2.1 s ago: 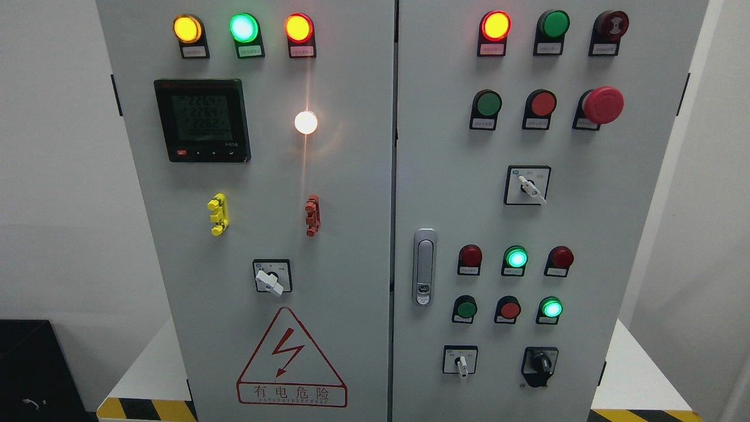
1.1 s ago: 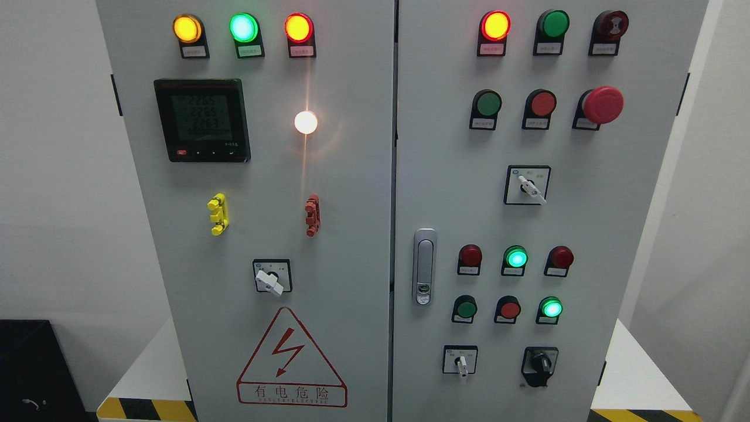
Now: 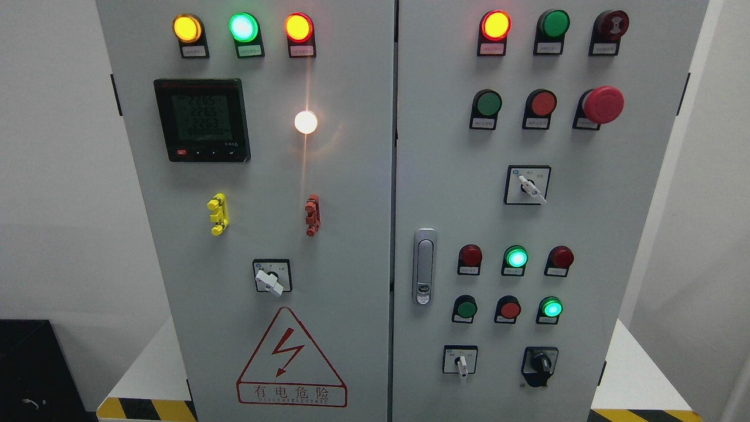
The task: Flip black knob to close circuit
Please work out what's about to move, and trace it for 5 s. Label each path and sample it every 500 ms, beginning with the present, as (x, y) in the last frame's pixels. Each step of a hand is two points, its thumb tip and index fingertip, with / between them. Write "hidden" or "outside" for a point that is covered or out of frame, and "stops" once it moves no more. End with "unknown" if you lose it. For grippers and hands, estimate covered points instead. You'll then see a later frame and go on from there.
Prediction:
right robot hand: outside outside outside outside outside outside (510, 414)/(557, 409) (514, 393)/(562, 388) (521, 379)/(568, 376) (528, 377)/(574, 374) (530, 376)/(577, 374)

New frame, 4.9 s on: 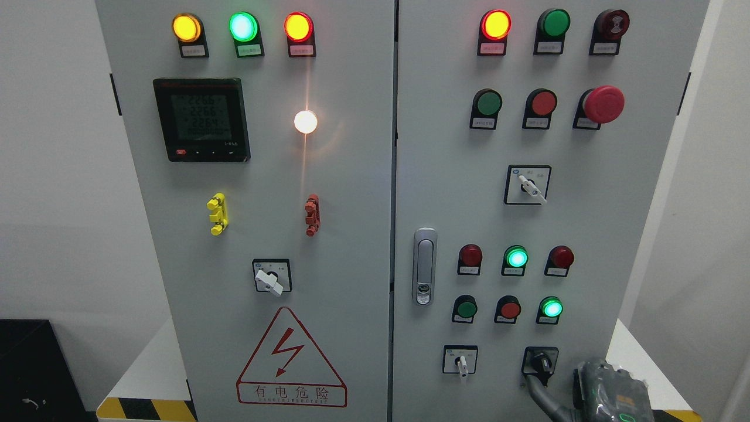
right robot hand: (530, 376)/(577, 374) (530, 376)/(579, 374) (533, 376)/(584, 373) (538, 378)/(588, 372) (544, 380)/(592, 372) (545, 378)/(593, 370) (545, 377)/(594, 369) (545, 376)/(594, 369) (543, 377)/(592, 374) (536, 383)/(580, 384) (515, 391)/(547, 401)

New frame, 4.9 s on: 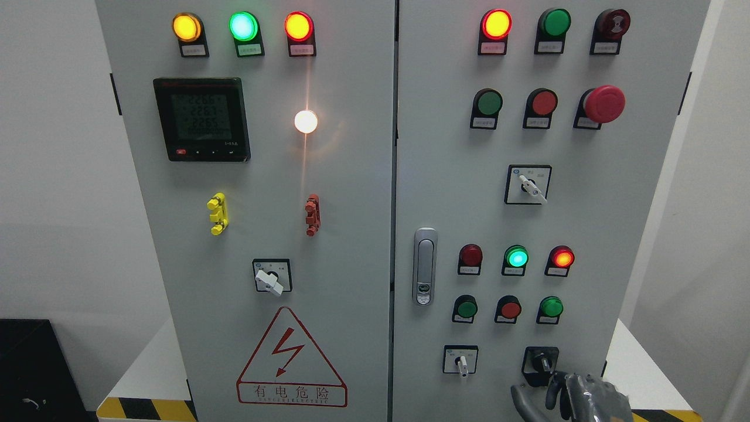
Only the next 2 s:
right robot hand: (514, 388)/(550, 403) (517, 401)/(537, 394) (527, 414)/(547, 403) (533, 421)/(553, 408) outside

